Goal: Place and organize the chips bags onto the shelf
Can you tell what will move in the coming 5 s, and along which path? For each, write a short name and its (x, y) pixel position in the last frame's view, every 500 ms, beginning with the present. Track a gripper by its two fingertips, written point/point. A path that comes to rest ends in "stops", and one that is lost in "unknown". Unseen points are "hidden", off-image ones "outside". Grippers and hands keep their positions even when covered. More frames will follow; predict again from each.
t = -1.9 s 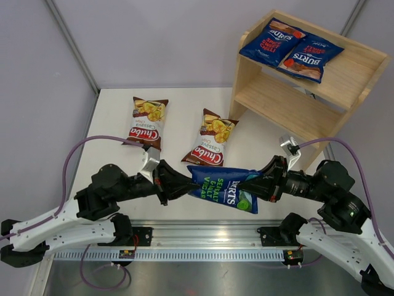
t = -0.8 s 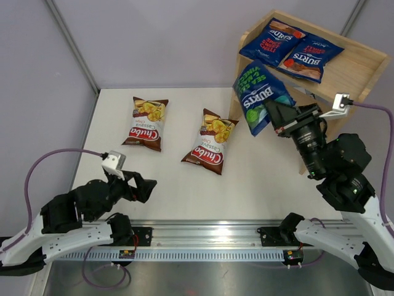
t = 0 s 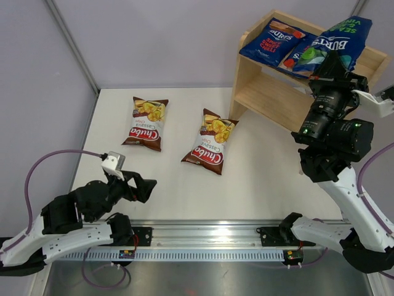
blue Burts sea salt and vinegar chips bag: (336, 47) (362, 49) (347, 60) (343, 70) (344, 76) (343, 76) (347, 73) stops
robot's left gripper: (135, 173)/(156, 180) (134, 173)/(154, 181) (134, 174)/(152, 183) (133, 175)/(150, 184) (133, 175)/(151, 184) (135, 175)/(152, 184) (136, 175)/(153, 185) (136, 175)/(153, 185) (136, 175)/(153, 185) (134, 175)/(153, 183) (146, 174)/(169, 179)
robot's right gripper: (336, 51)/(336, 51) (362, 54)/(362, 54) (348, 63)/(348, 63) (345, 77)/(345, 77) (341, 86)/(340, 88) (342, 87)/(341, 88) (344, 84)/(344, 85) (349, 75)/(345, 84) (351, 75)/(344, 93) (341, 80)/(334, 104) (280, 133)/(293, 145)

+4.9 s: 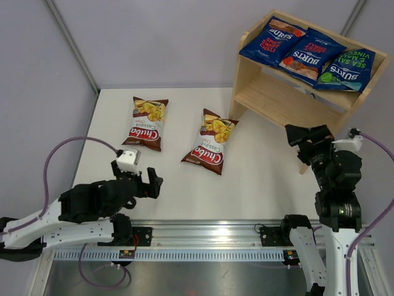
brown Chuba cassava chips bag: (211, 142) (211, 142) (211, 142) (211, 142) (211, 142) (210, 143) (206, 151) (190, 150) (177, 149) (185, 141) (201, 137)
robot's left gripper: (138, 174)/(161, 178) (161, 154)/(182, 154) (180, 135)/(196, 136) (195, 124)/(208, 124) (198, 110)/(211, 105) (206, 115)/(212, 111) (201, 118)/(201, 118) (188, 119)/(188, 119) (180, 121)/(180, 121) (175, 103)/(175, 103) (187, 100)/(187, 100)
robot's right gripper: (289, 125)/(300, 139) (265, 155)/(279, 164) (249, 171)/(256, 171) (248, 177)/(254, 176) (248, 178)/(253, 178) (248, 177)/(253, 178) (248, 176)/(254, 178) (244, 169)/(247, 176) (218, 172)/(222, 173) (199, 176)/(203, 169) (195, 175)/(200, 165)

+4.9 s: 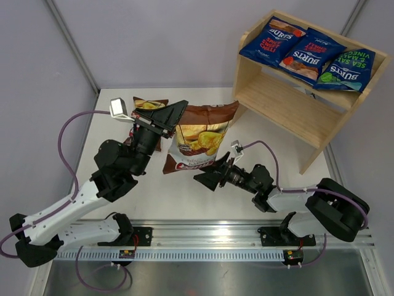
brown Chuba cassava chips bag: (199, 137) (212, 136) (217, 136) (216, 136) (214, 136) (213, 134) (208, 135) (211, 132) (236, 128) (265, 121) (275, 108)
robot's left gripper: (184, 100)/(184, 100) (191, 99)/(191, 99) (192, 109)/(192, 109) (180, 117)/(180, 117) (171, 123)/(171, 123) (170, 125)/(172, 118) (156, 126)/(163, 116) (138, 123)/(148, 109) (113, 144)/(128, 131) (116, 155)/(140, 150) (116, 157)/(142, 157)
robot's right gripper: (195, 176)/(200, 167) (211, 180)/(211, 160) (216, 173)/(219, 155) (225, 168)/(228, 152) (227, 161)/(228, 154) (225, 160)/(227, 153) (222, 158)/(223, 153) (223, 154)/(225, 151) (242, 147)/(244, 150) (267, 134)/(267, 139) (278, 122)/(277, 128)

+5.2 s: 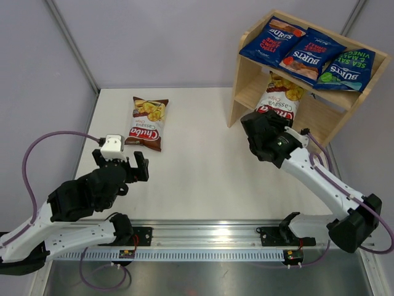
brown Chuba cassava chips bag: (280, 102) (271, 94) (265, 91) (266, 92) (266, 92) (267, 91) (267, 91) (265, 91) (263, 91) stops
robot's right gripper: (273, 111)/(272, 117) (264, 101)/(263, 106) (258, 93)/(257, 99) (254, 85)/(250, 104) (266, 89)/(260, 108) (260, 85)/(254, 104) (251, 88)/(248, 99) (245, 88)/(244, 91) (241, 87)/(241, 90) (236, 79)/(237, 96) (231, 80)/(235, 98)

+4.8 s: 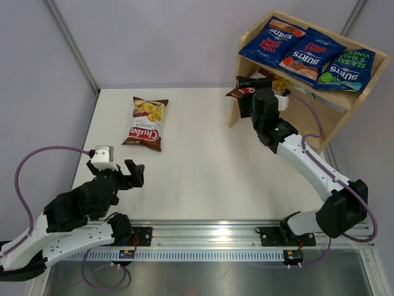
brown Chuba cassava chips bag: (147, 123) (147, 123) (147, 123) (147, 123) (148, 123) (153, 125) (161, 127) (168, 130) (197, 151) (212, 163) (222, 165)
robot's left gripper: (118, 165)/(143, 165) (125, 157)/(148, 152) (117, 124)/(133, 113) (124, 121)/(136, 112) (133, 130)/(143, 122) (143, 123)/(145, 120) (146, 126)/(147, 123) (163, 137)/(163, 135) (191, 155)/(191, 154) (205, 167)/(206, 166) (211, 167)/(214, 165)
robot's right gripper: (239, 78)/(240, 98) (222, 101)/(236, 110) (239, 159)/(250, 150) (243, 192)/(248, 176) (242, 202)/(243, 184) (242, 202)/(243, 183) (232, 186)/(237, 176) (231, 167)/(236, 173) (219, 182)/(222, 181) (224, 198)/(225, 195) (230, 198)/(230, 197)

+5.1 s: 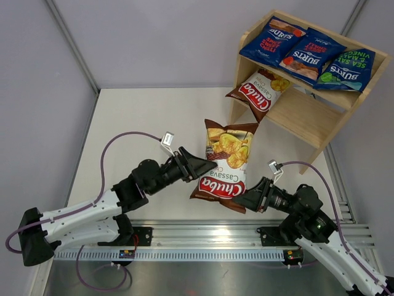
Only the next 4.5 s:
brown Chuba cassava chips bag: (225, 165) (243, 165) (251, 147) (269, 138) (292, 133) (290, 130) (289, 138) (264, 154) (235, 175) (227, 182)
robot's left gripper: (210, 165)/(216, 163) (194, 160)/(206, 159) (188, 166)/(202, 171) (177, 169)/(190, 175) (180, 174)/(191, 182) (190, 180)/(200, 190) (193, 181)/(201, 192) (200, 176)/(209, 187) (206, 161)/(207, 174) (215, 164)/(211, 177)
robot's right gripper: (232, 199)/(232, 197) (240, 195)/(241, 194) (240, 174)/(242, 173) (247, 149)/(250, 149) (269, 152)/(273, 152) (261, 151)/(265, 152) (266, 158)/(270, 158) (255, 183)/(257, 182) (249, 214)/(248, 210) (245, 221)/(242, 216)

